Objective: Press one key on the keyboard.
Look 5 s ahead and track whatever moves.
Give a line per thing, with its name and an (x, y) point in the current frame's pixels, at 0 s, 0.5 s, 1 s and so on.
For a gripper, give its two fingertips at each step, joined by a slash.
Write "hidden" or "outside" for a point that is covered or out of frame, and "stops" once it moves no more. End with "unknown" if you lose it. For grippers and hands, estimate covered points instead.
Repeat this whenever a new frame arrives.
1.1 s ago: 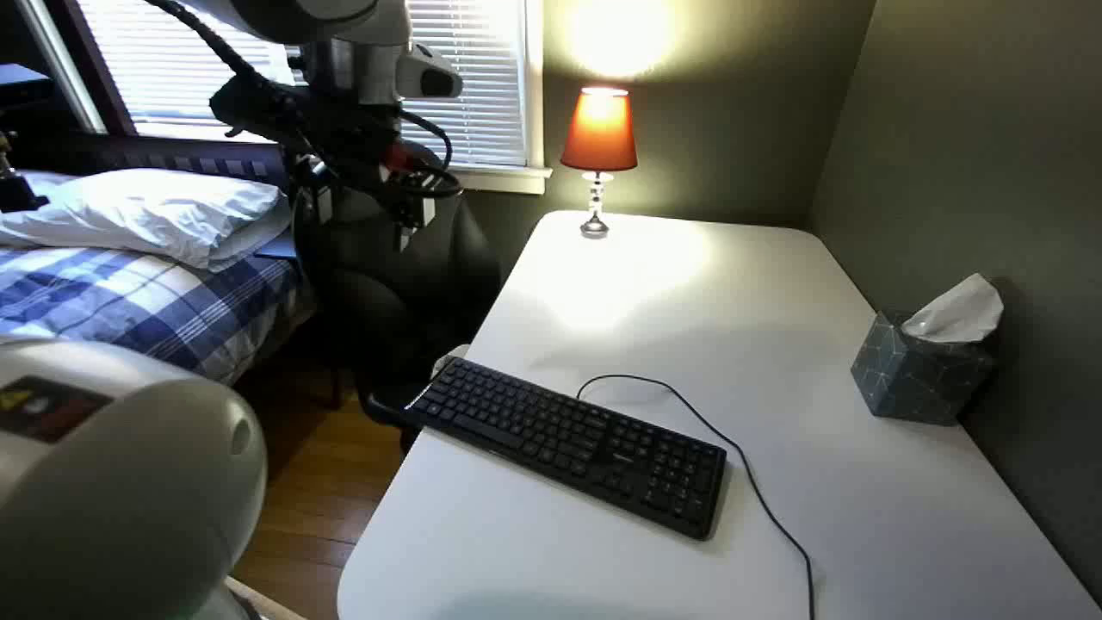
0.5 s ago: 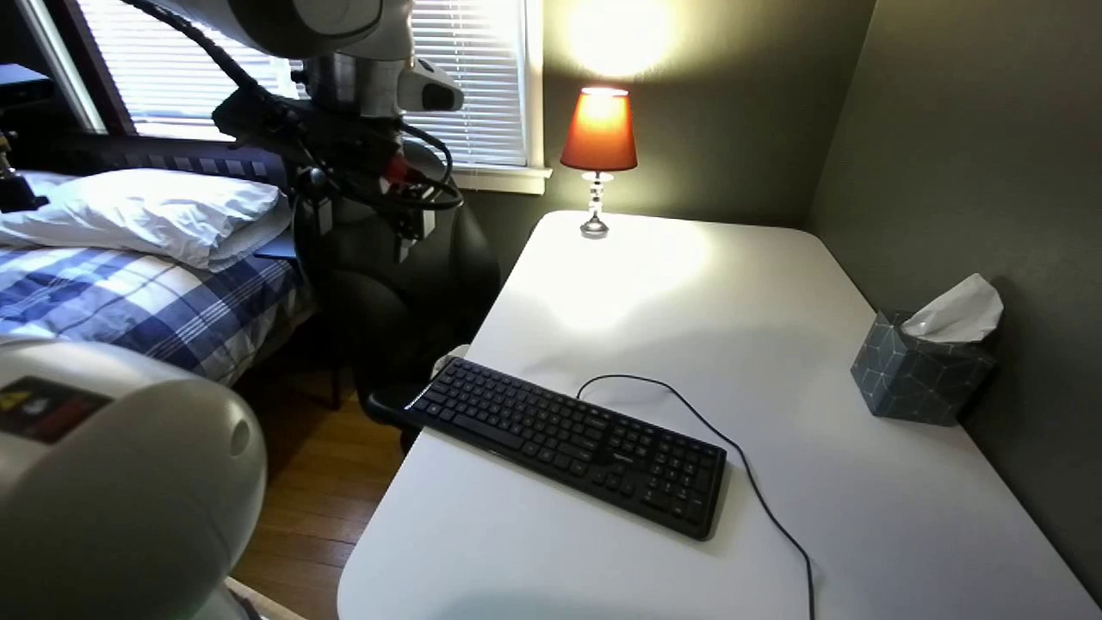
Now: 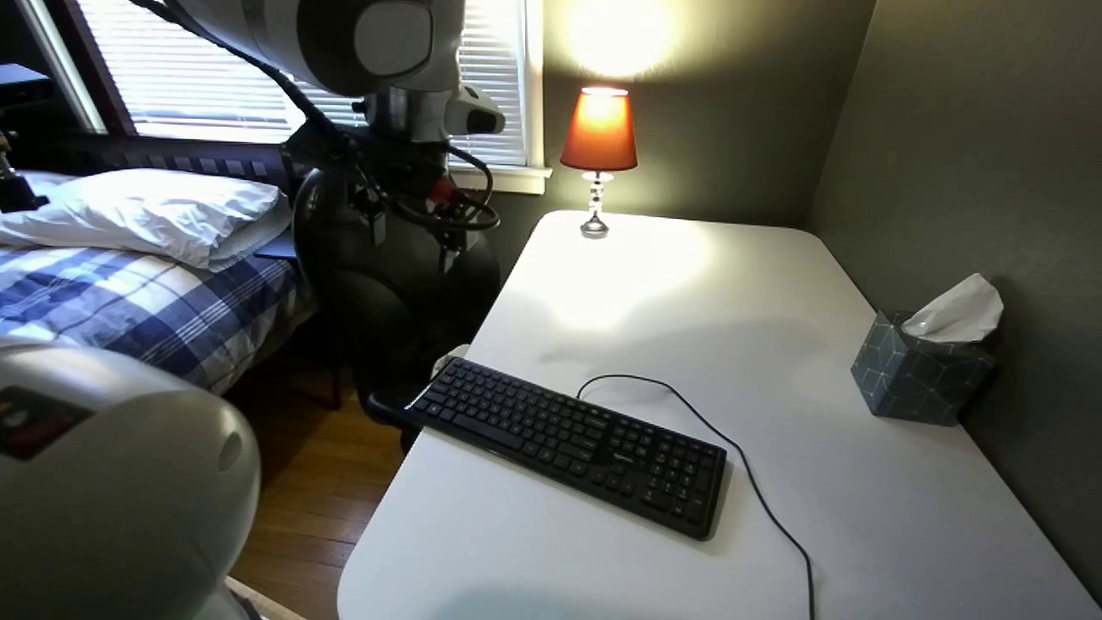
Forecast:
gripper: (444, 268)/(381, 244) (470, 281)/(412, 264) (480, 308)/(426, 292) (478, 331)/(438, 317) (464, 342)/(455, 339) (462, 348)/(462, 348) (466, 354)/(466, 354) (470, 362)/(469, 361) stops

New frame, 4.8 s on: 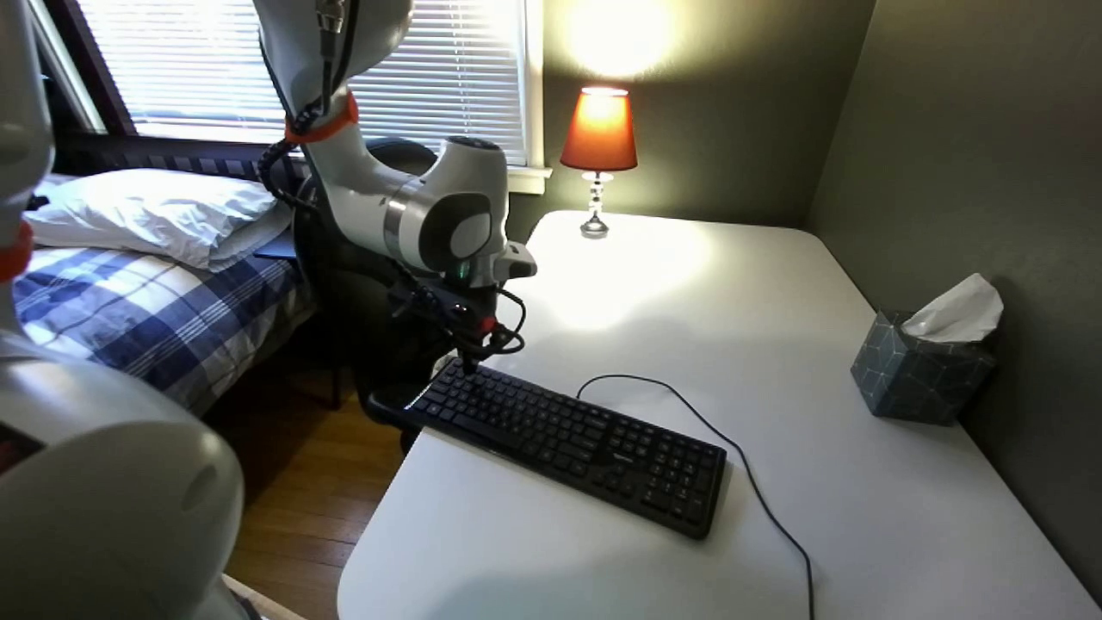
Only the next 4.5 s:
gripper: (470, 371)/(470, 371) (470, 368)/(470, 367) (473, 367)/(472, 367) (474, 370)/(473, 370) (474, 370)/(473, 370) (474, 370)/(474, 370) (474, 369)/(474, 369) (476, 359)/(474, 359) (485, 353)/(456, 342) (489, 337)/(441, 319)

